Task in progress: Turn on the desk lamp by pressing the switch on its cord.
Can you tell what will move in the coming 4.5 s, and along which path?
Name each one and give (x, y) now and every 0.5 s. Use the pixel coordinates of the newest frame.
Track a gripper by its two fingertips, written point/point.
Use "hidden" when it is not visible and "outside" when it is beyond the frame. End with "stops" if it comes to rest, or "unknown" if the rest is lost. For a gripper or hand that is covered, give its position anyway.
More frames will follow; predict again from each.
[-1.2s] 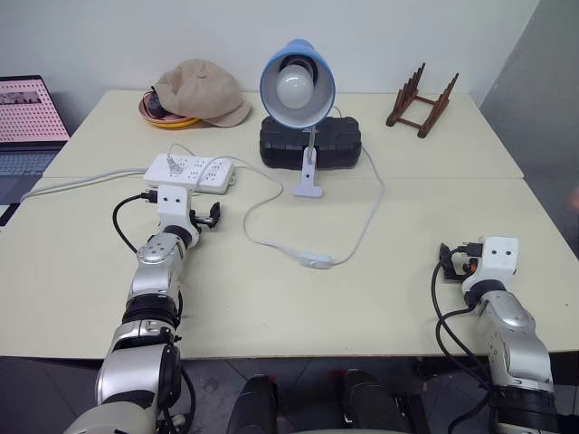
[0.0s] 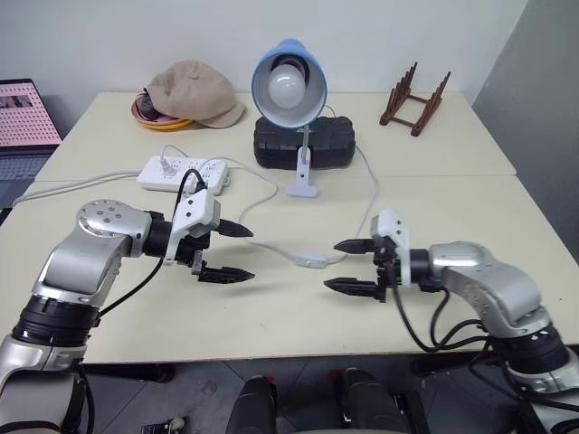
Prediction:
white inline cord switch: (312, 261) (312, 261) (312, 261) (310, 233) (318, 217) (326, 225) (325, 233) stops
left gripper: (253, 235)/(255, 276) (256, 235)/(259, 275) (257, 238)/(261, 278) (264, 245)/(271, 278) (292, 241)/(302, 260) (314, 233)/(323, 244) (316, 232)/(326, 239) (320, 234)/(326, 236) (322, 236)/(326, 234) (303, 232)/(312, 240)
right gripper: (333, 247)/(323, 283) (324, 247)/(314, 281) (322, 254)/(317, 274) (318, 235)/(313, 245) (324, 227)/(321, 231) (333, 238)/(330, 240) (332, 244)/(330, 247) (331, 246)/(329, 248) (332, 246)/(329, 249) (330, 241)/(327, 245)

